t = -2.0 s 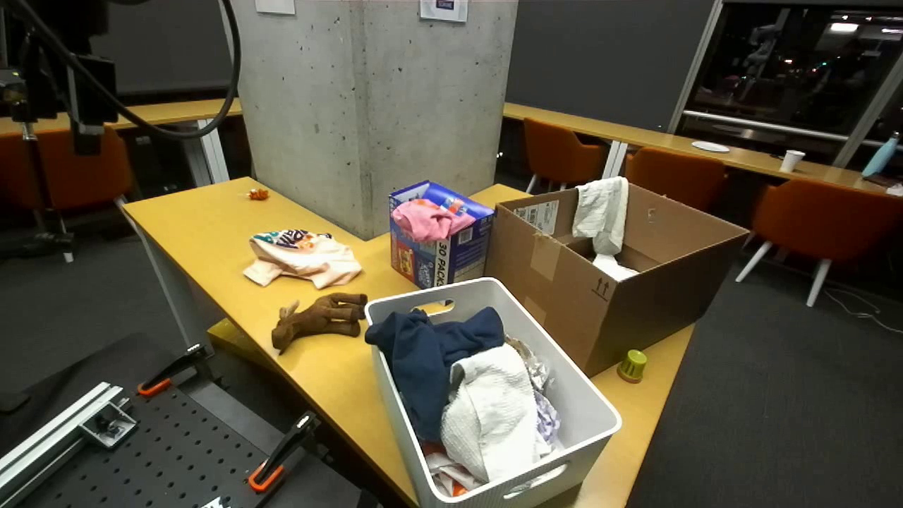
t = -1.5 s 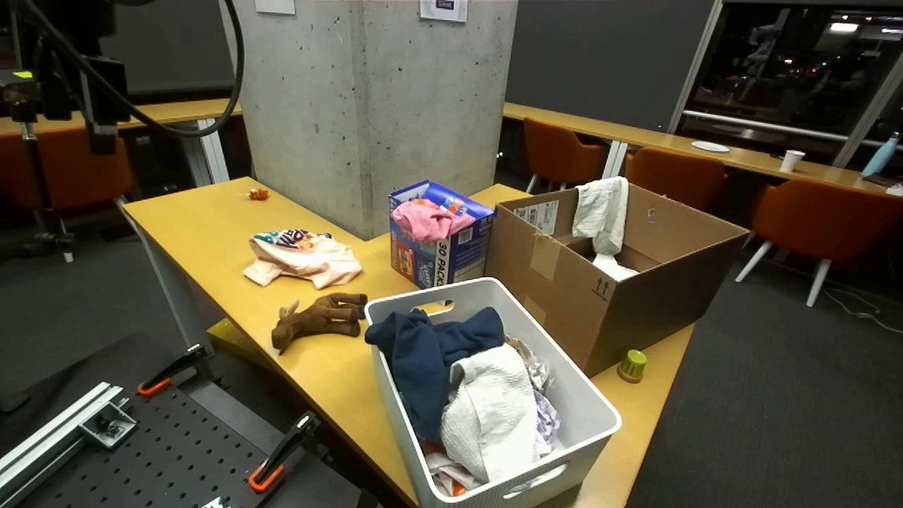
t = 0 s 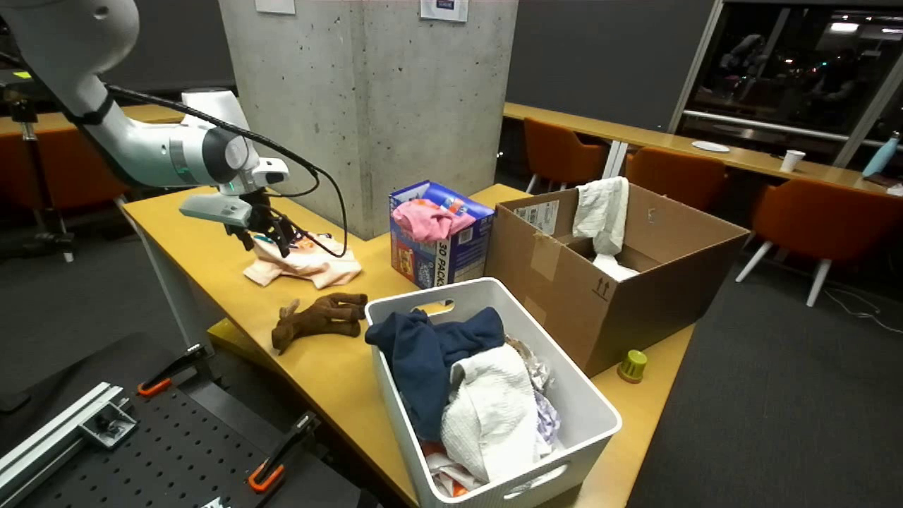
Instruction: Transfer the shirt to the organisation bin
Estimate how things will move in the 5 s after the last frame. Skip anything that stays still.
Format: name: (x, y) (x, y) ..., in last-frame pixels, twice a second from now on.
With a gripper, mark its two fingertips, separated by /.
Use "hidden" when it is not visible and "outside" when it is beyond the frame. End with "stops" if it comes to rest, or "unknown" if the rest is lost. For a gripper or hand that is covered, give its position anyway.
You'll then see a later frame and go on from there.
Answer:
gripper: (285, 255)/(253, 249) (310, 246)/(280, 242) (325, 255)/(297, 251) (326, 257)/(311, 255) (320, 254)/(320, 254) (321, 246)/(311, 244) (315, 244)/(290, 239) (301, 249)/(273, 244) (300, 262)/(278, 257) (299, 268)/(290, 266) (299, 249)/(298, 248)

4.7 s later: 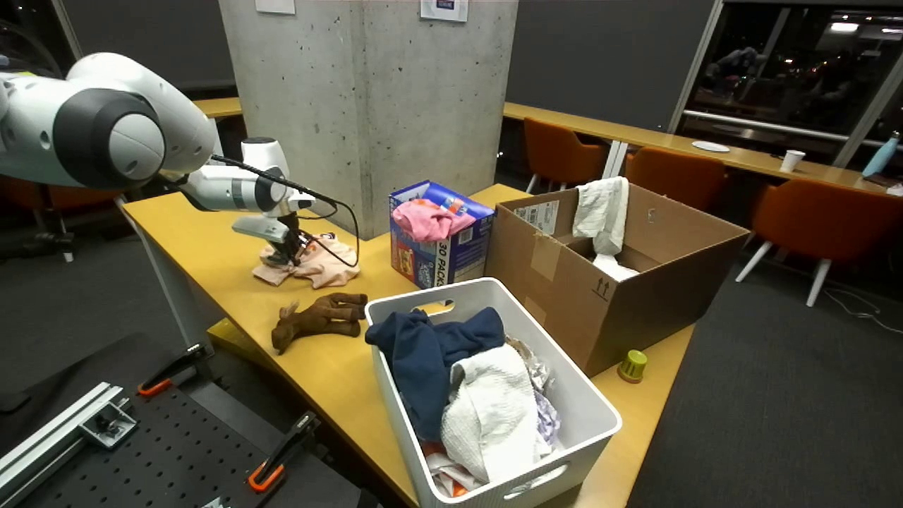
peach shirt with colorful lettering: (305, 261) (306, 259) (308, 254) (305, 289) (302, 325) (298, 355) stops
gripper: (298, 265)/(294, 264) (302, 236)/(301, 236) (309, 212)/(308, 212) (311, 215)/(310, 215) (291, 255)/(288, 255) (290, 280)/(271, 276) (249, 314)/(226, 300) (262, 324)/(238, 305) (288, 327)/(265, 310) (305, 341)/(282, 325) (309, 354)/(288, 338)

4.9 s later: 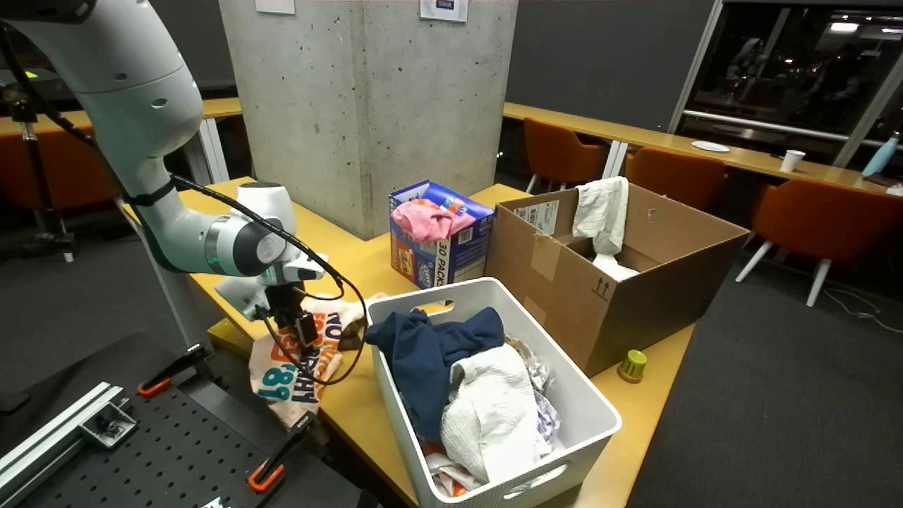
peach shirt with colorful lettering: (301, 356) (305, 353) (316, 340) (342, 299) (397, 242) (438, 259) (422, 321) (417, 344) (426, 350) (433, 354) (424, 354)
brown plush moose: (320, 333) (322, 334) (327, 326) (355, 285) (406, 233) (449, 256) (433, 327) (428, 348) (439, 353) hidden (436, 361)
gripper: (307, 353)/(286, 336) (311, 352)/(299, 342) (317, 336)/(312, 332) (350, 283)/(345, 280) (404, 219)/(397, 217) (441, 256)/(433, 252) (409, 332)/(402, 325) (409, 362)/(403, 352) (427, 357)/(420, 344) (448, 357)/(430, 324) (455, 310)/(429, 276)

